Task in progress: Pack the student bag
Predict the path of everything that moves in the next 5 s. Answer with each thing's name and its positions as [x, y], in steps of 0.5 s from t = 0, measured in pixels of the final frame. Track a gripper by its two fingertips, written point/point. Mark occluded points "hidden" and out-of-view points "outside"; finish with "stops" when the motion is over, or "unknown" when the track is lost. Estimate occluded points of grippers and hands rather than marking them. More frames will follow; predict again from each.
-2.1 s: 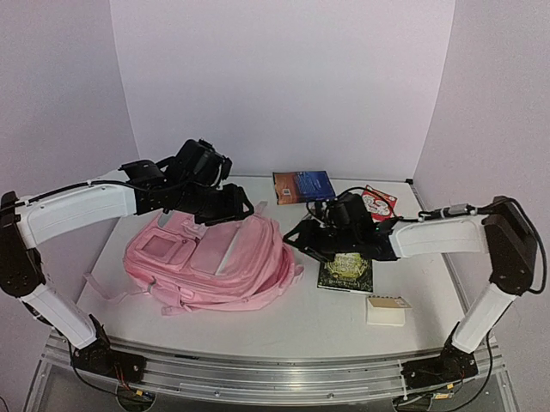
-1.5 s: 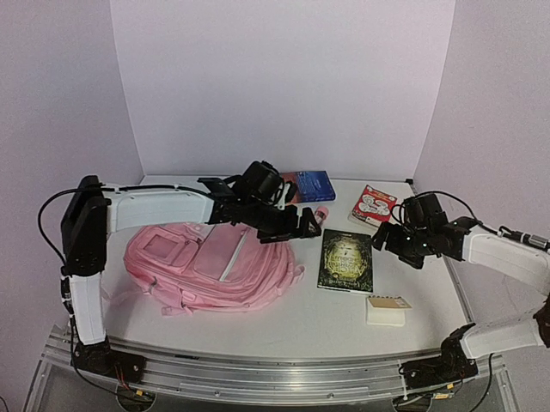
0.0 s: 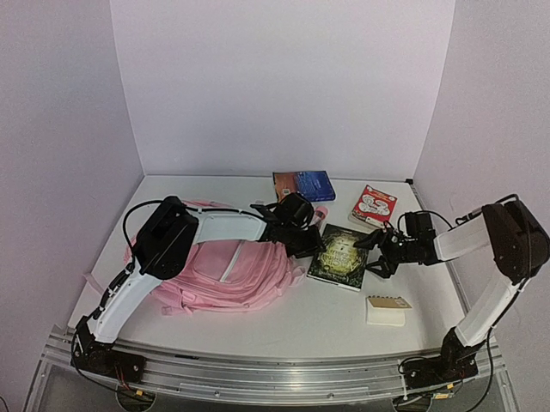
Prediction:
dark green book: [340, 257] [342, 249] [347, 255] [359, 243] [364, 253] [364, 262] [358, 257] [295, 247] [240, 235] [213, 246] [205, 255]
clear tube with pink cap: [315, 220] [311, 218] [304, 215] [316, 220] [320, 222] [313, 220] [306, 217] [309, 218] hidden [309, 219] [307, 218]
robot's left gripper: [315, 256]/[324, 252] [318, 256]/[325, 252] [321, 262]/[331, 257] [309, 249]/[341, 250] [258, 253]/[290, 261] [267, 268]/[274, 270] [268, 249]/[269, 250] [250, 200]/[251, 200] stops
robot's right gripper: [354, 243]/[364, 264] [354, 228]/[359, 247] [354, 254]/[355, 257] [364, 244]/[365, 246] [370, 253]/[371, 255] [371, 260]/[372, 262] [362, 256]/[364, 258] [296, 240]/[298, 242] [235, 234]/[236, 236] [213, 240]/[214, 242] [210, 253]/[225, 263]

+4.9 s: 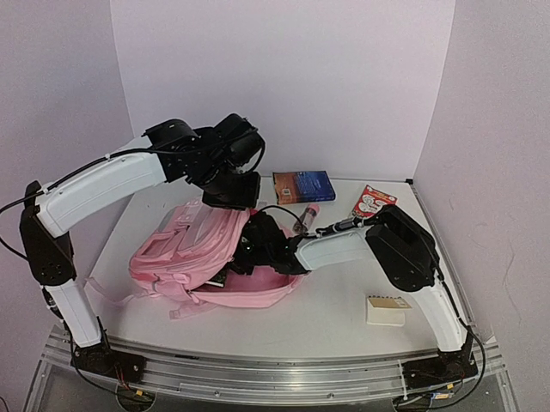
pink backpack: [215, 253] [215, 254] [216, 254] [217, 254] [216, 253] [214, 253] [218, 256] [221, 260] stops
clear tube with pink cap: [306, 218] [311, 219] [314, 220] [308, 218] [311, 218] [317, 220] [311, 219] [311, 219] [313, 221] [313, 221] hidden
robot's left gripper: [248, 202]/[248, 202] [247, 202]/[247, 202] [248, 203]/[248, 203] [248, 203]/[249, 203] [249, 202]/[250, 202] [249, 201]/[250, 201] [249, 209]/[249, 209] [262, 229]/[287, 231] [320, 205]/[349, 205] [314, 221]/[341, 219] [314, 229]/[341, 228]
robot's right gripper: [210, 252]/[221, 261] [222, 254]/[240, 263] [248, 261]/[262, 265] [239, 264]/[251, 266] [221, 259]/[232, 261] [211, 255]/[224, 257] [252, 265]/[271, 265] [338, 220]/[365, 227] [383, 209]/[406, 224] [381, 176]/[399, 189] [372, 180]/[388, 192]

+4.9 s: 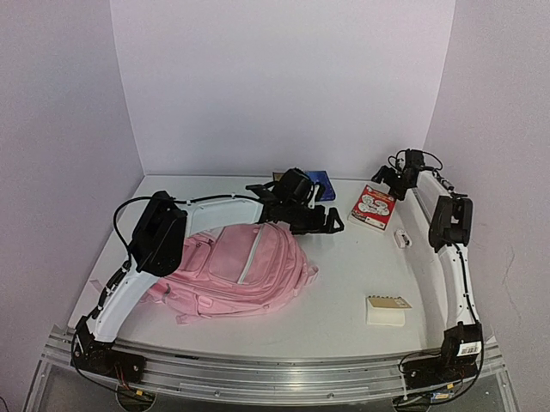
pink backpack: [222, 263] [222, 263] [218, 265] [217, 266] [217, 266] [213, 268] stops
red book: [373, 208] [352, 221] [331, 236] [327, 245] [327, 245] [333, 250] [337, 252] [332, 244] [334, 242] [341, 244] [355, 232]
clear tube with pink cap: hidden [312, 219] [306, 218] [304, 216] [307, 217] [317, 219] [317, 218] [301, 213] [298, 212] [299, 212] hidden
robot's left gripper: [314, 229]/[341, 228] [311, 235]/[337, 234] [303, 243]/[330, 241] [293, 228]/[320, 226] [301, 236]/[326, 238] [308, 247]/[317, 246] [315, 256]/[317, 255] [311, 254]/[312, 253] [312, 253]/[313, 253] [309, 255]/[326, 253] [291, 220]/[326, 227]
robot's right gripper: [373, 180]/[389, 192] [356, 198]/[369, 206] [338, 229]/[348, 225] [342, 239]/[354, 231] [361, 217]/[386, 221] [359, 242]/[379, 260] [346, 241]/[360, 262] [347, 228]/[350, 245] [337, 240]/[339, 254] [340, 250]/[342, 253] [357, 236]/[358, 238]

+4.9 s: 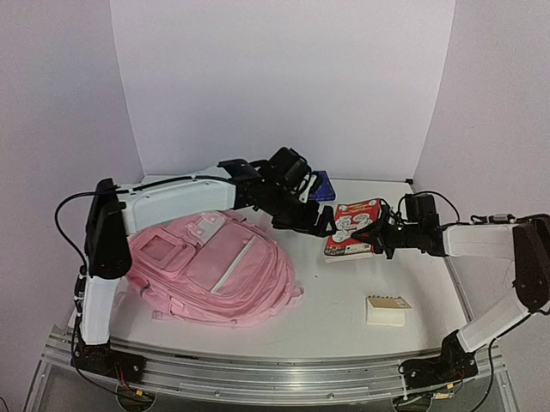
red book: [354, 230] [364, 243] [364, 250] [365, 251] [361, 251] [341, 251] [270, 239] hidden hidden hidden [204, 254]
clear tube with pink cap: hidden [316, 220] [325, 222] [312, 217] [302, 214] [303, 216] [315, 219] [310, 218] [306, 216] [303, 216] [310, 217]
robot's left gripper: [300, 227]/[333, 231] [263, 271]/[294, 285] [262, 282]/[277, 289] [265, 283]/[276, 288] [273, 285]/[273, 285] [263, 240]/[264, 240] [244, 214]/[244, 214] [242, 211]/[243, 211] [240, 210]/[240, 210] [237, 206]/[237, 206] [238, 205]/[238, 205]
robot's right gripper: [353, 236]/[354, 239] [364, 251]/[366, 253] [365, 257]/[368, 260] [366, 259]/[368, 261] [366, 260]/[368, 262] [348, 260]/[350, 262] [272, 246]/[274, 248] [226, 240]/[228, 242] [202, 248]/[205, 251] [195, 251]/[211, 263] [217, 265]/[234, 272]

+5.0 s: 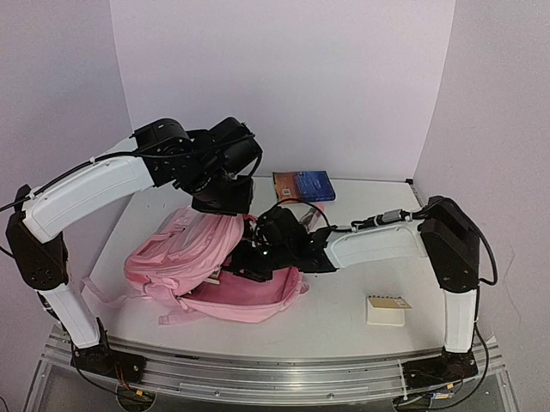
clear tube with pink cap: [310, 217] [321, 220] [315, 219] [313, 218] [316, 219] [319, 220] [314, 220] [309, 218] [311, 218] [317, 221] [311, 222]
robot's left gripper: [238, 205]/[238, 205] [239, 206]/[239, 206] [239, 207]/[239, 207] [238, 206]/[238, 206] [235, 205]/[235, 205] [235, 212]/[235, 212] [236, 214]/[275, 214] [253, 188]/[281, 180] [259, 195]/[276, 184] [269, 195]/[278, 186] [274, 197]/[277, 195]
robot's right gripper: [218, 265]/[234, 272] [255, 247]/[268, 249] [240, 247]/[251, 248] [218, 267]/[228, 267] [208, 270]/[218, 268] [228, 281]/[246, 276] [313, 228]/[343, 231] [336, 197]/[361, 207] [329, 187]/[348, 197] [322, 180]/[336, 189] [328, 193]/[335, 198]

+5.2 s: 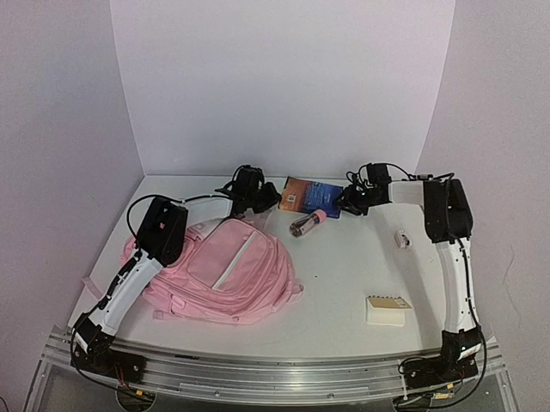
blue and orange book: [311, 197] [337, 232] [335, 250] [329, 258] [328, 260] [330, 261] [330, 261] [326, 257] [325, 252] [327, 253] [339, 239]
clear tube with pink cap: [308, 223] [309, 248] [319, 300] [328, 344] [335, 354] stops
robot's left gripper: [279, 200]/[280, 199] [302, 228]/[302, 228] [318, 277]/[318, 277] [329, 290]/[337, 290] [308, 252]/[340, 253] [304, 244]/[321, 243] [311, 250]/[315, 249] [304, 249]/[307, 248] [304, 248]/[306, 247] [305, 247]/[307, 247] [295, 238]/[326, 239]
robot's right gripper: [333, 203]/[340, 208] [356, 243]/[366, 249] [357, 236]/[367, 239] [334, 218]/[349, 223] [353, 220]/[376, 232] [352, 247]/[373, 265] [341, 247]/[358, 267] [343, 239]/[351, 259] [343, 231]/[348, 249] [332, 249]/[334, 254] [344, 233]/[347, 238]

